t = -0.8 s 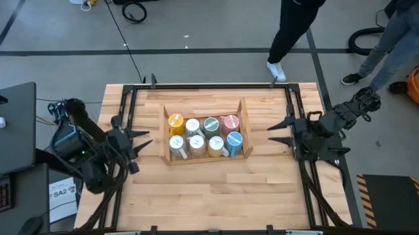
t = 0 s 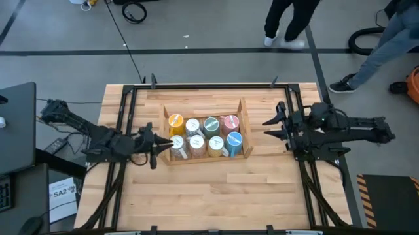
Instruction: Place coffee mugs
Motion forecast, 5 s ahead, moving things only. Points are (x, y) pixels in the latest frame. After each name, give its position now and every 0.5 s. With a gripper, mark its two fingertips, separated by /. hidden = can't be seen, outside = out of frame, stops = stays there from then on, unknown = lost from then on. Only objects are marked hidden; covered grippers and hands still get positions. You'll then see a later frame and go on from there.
robot's left gripper: (173, 142)/(174, 145) (170, 132)/(170, 132) (162, 128)/(162, 128) (162, 127)/(162, 128) (161, 125)/(162, 126) stops
robot's right gripper: (263, 133)/(261, 125) (260, 128)/(259, 120) (266, 125)/(264, 118) (274, 130)/(272, 122) (265, 127)/(264, 121) (261, 123)/(262, 118) (259, 128)/(259, 122) (258, 137)/(257, 131) stops

